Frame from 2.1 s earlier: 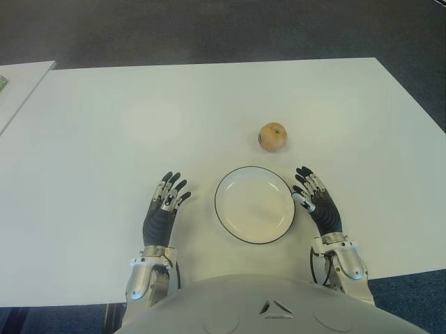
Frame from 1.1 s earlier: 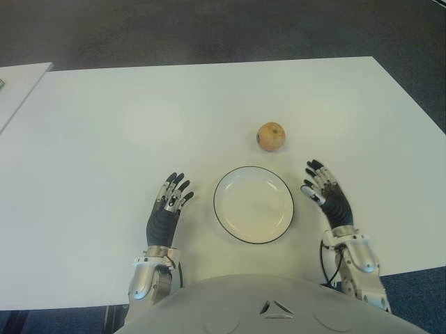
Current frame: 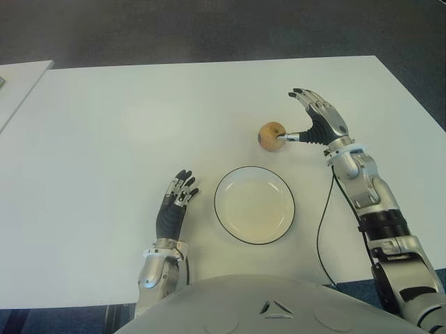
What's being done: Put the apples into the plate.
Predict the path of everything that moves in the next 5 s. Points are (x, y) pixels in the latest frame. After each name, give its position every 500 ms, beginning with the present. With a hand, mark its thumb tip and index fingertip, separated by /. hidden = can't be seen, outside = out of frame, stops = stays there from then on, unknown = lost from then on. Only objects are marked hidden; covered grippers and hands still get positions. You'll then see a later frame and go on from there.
right robot hand: (277, 136)/(289, 94) (268, 125)/(278, 84) (264, 125)/(272, 86) (260, 129)/(268, 91) (258, 132)/(266, 95) (254, 136)/(263, 100) (251, 141)/(259, 105) (249, 144)/(258, 108) (249, 146)/(259, 110) (252, 147)/(263, 111) (253, 147)/(263, 111)

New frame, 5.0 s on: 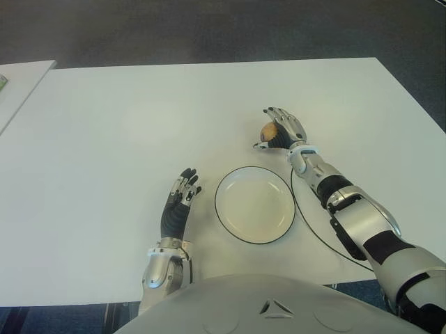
yellow-red apple: (274, 136) (276, 135) (279, 134) (281, 133) (282, 133) (282, 133) (283, 132) (284, 131) (286, 124) (281, 132) (276, 146)
right robot hand: (253, 147)/(263, 111) (256, 147)/(266, 111) (260, 146)/(270, 112) (264, 146)/(273, 116) (266, 147)/(274, 119) (266, 147)/(274, 119) (266, 146)/(274, 119) (268, 146)/(275, 118) (270, 140)/(276, 111) (266, 149)/(270, 119) (265, 167)/(262, 133)

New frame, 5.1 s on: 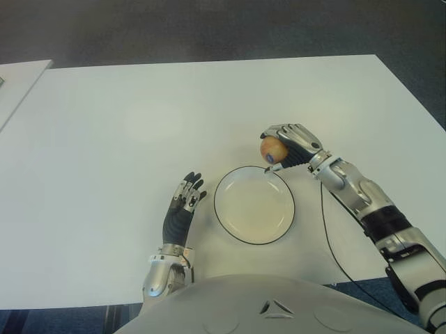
yellow-red apple: (275, 150) (267, 166) (265, 175) (262, 184) (258, 193) (255, 195) (253, 196) (253, 196) (252, 197) (252, 201) (252, 207)
right robot hand: (265, 171)/(261, 136) (260, 193)/(248, 152) (260, 205)/(243, 161) (259, 218)/(238, 171) (257, 227)/(233, 181) (254, 228)/(230, 184) (252, 229)/(230, 185) (252, 229)/(230, 185) (251, 229)/(230, 186) (250, 233)/(230, 188) (249, 234)/(227, 187)

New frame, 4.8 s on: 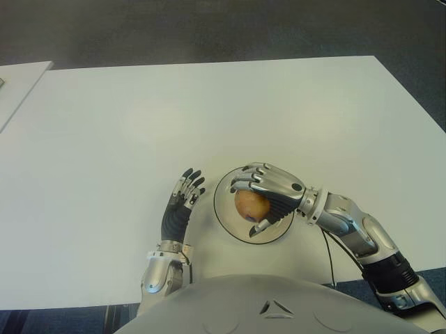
yellow-red apple: (252, 205) (252, 210) (250, 204) (244, 195) (245, 195) (246, 195) (246, 196) stops
left robot hand: (197, 189)/(192, 168) (197, 189)/(192, 168) (197, 189)/(192, 168) (197, 189)/(192, 168) (197, 190)/(192, 169) (197, 192)/(193, 172) (192, 194)/(190, 175) (187, 197)/(185, 178) (183, 199)/(181, 179) (184, 202)/(179, 183) (184, 205)/(174, 186)
right robot hand: (250, 236)/(231, 191) (248, 232)/(221, 181) (248, 232)/(221, 180) (245, 213)/(230, 157) (259, 182)/(254, 133) (284, 160)/(283, 125) (297, 167)/(297, 137) (307, 181)/(308, 154) (315, 192)/(314, 168) (311, 198)/(312, 173) (306, 201)/(311, 174)

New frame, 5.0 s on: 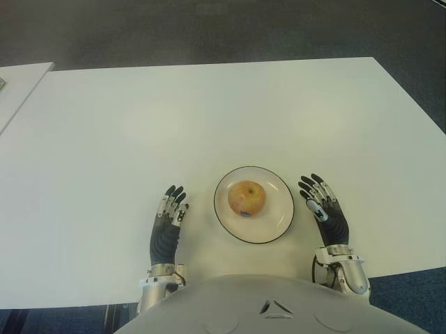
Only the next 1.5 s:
left robot hand: (184, 205)/(174, 186) (185, 204)/(173, 185) (189, 201)/(176, 182) (192, 202)/(180, 178)

